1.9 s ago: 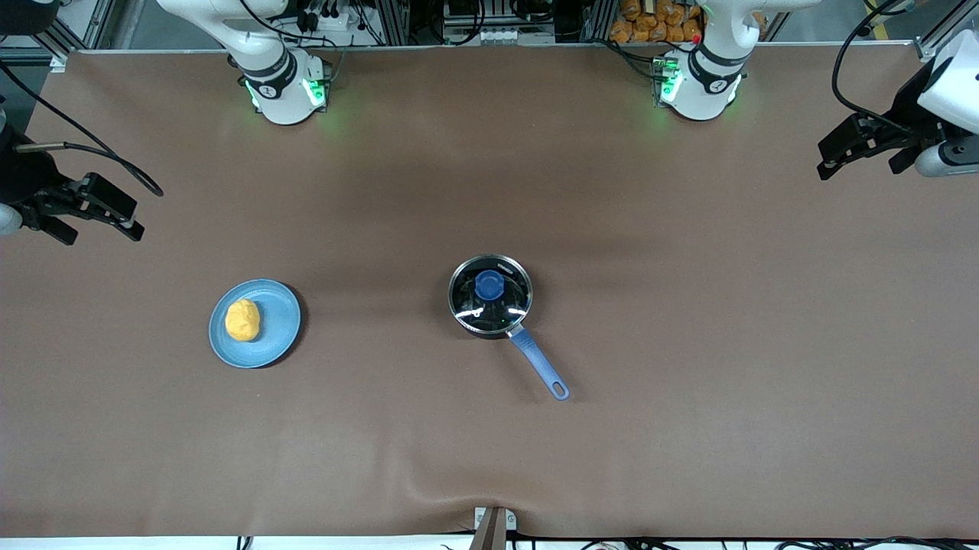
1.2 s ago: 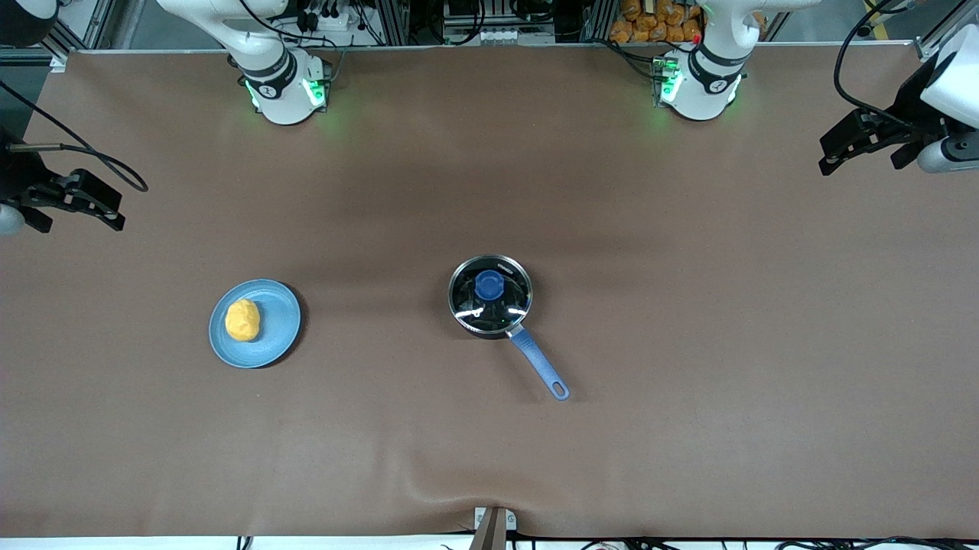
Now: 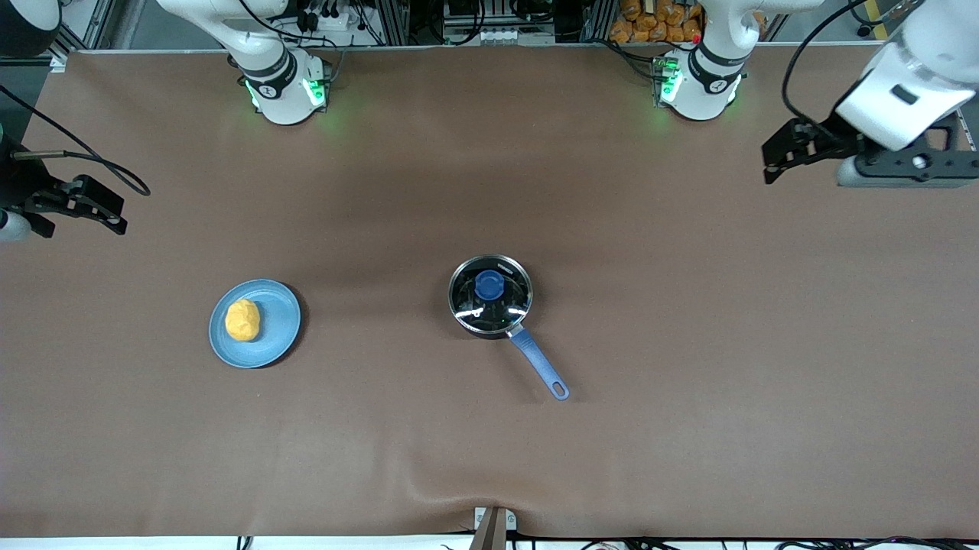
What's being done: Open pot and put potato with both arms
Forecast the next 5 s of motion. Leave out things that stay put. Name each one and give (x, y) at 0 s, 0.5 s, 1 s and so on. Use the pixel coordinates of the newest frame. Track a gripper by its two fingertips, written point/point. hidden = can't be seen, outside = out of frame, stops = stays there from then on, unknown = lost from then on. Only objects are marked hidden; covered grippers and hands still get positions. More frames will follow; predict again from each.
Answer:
yellow potato: (242, 319) (242, 319) (242, 319) (242, 319) (242, 319) (243, 320) (245, 322) (249, 322) (256, 321) (263, 320) (275, 317)
robot's left gripper: (767, 180)/(833, 181) (698, 198)/(761, 204) (613, 222)/(672, 230) (569, 231)/(624, 238) (525, 251)/(576, 258) (501, 266)/(547, 275) (480, 269)/(525, 274) (466, 276)/(510, 278) (468, 282)/(511, 283) (474, 285)/(504, 286) (471, 288)/(499, 288)
robot's right gripper: (57, 232)/(123, 230) (108, 276)/(165, 273) (159, 325)/(207, 315) (193, 325)/(234, 314) (212, 322)/(250, 313) (222, 321)/(259, 312) (235, 321)/(258, 315) (230, 324)/(254, 318) (227, 325)/(253, 318) (243, 321)/(271, 316) (261, 312)/(289, 309)

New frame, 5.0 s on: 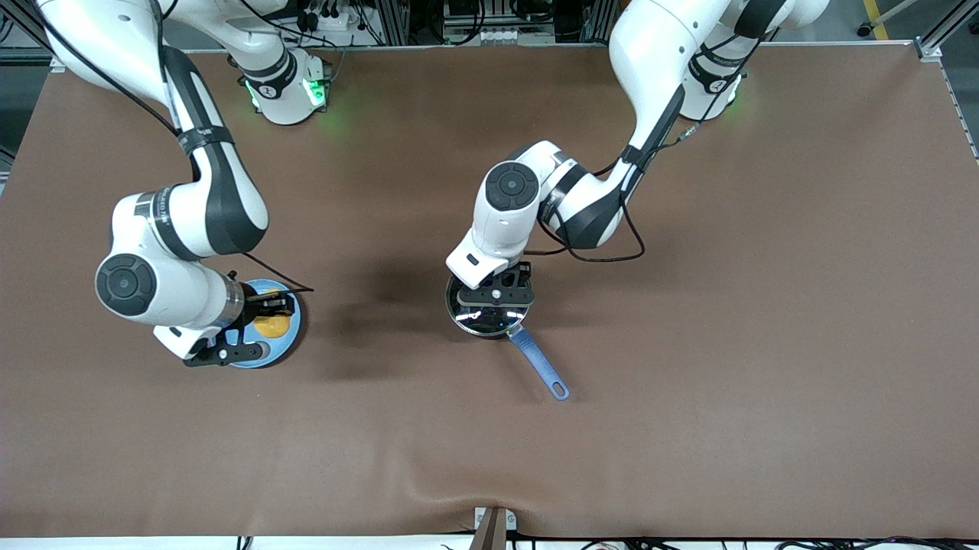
yellow potato: (272, 318) (314, 311) (382, 303) (454, 299) (484, 298) (490, 298) stops
glass lid with blue knob: (488, 295) (565, 313) (640, 322) (695, 321) (716, 322) (716, 322) (707, 324) stops
robot's left gripper: (472, 287)/(499, 288) (520, 303)/(552, 301) (643, 317)/(674, 314) (688, 318)/(716, 315) (713, 318)/(739, 317) (708, 317)/(734, 317) (705, 321)/(742, 320) (742, 318)/(791, 317) (811, 281)/(874, 279) (827, 249)/(892, 243) (826, 246)/(889, 239)
robot's right gripper: (259, 313)/(288, 310) (281, 303)/(309, 302) (371, 296)/(399, 295) (443, 298)/(469, 296) (477, 294)/(503, 291) (475, 297)/(500, 295) (482, 295)/(506, 294) (479, 296)/(510, 294) (465, 298)/(506, 298) (406, 286)/(453, 289) (248, 302)/(302, 302)

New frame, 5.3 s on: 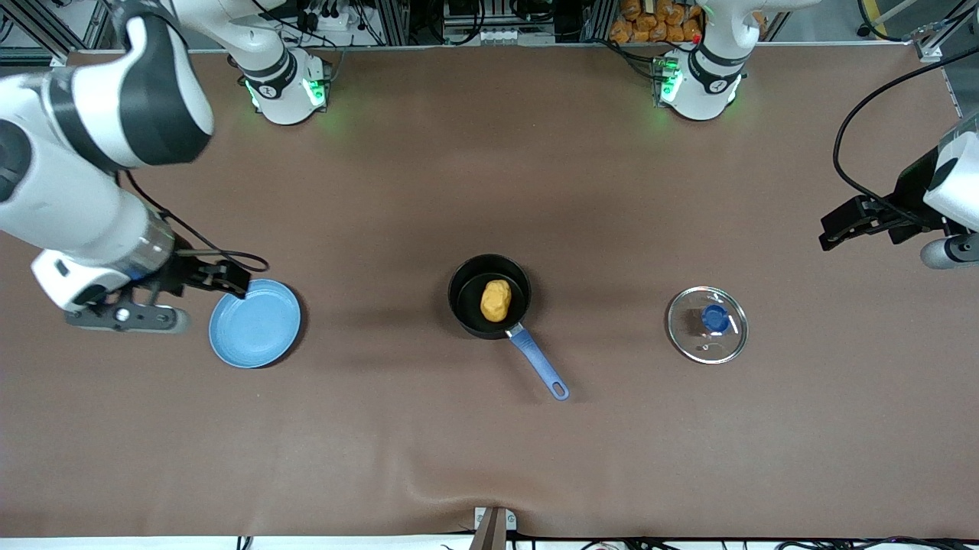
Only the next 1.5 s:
robot's right gripper: (182, 289)/(240, 292) (132, 275)/(193, 279) (89, 264)/(154, 267) (57, 249)/(123, 254)

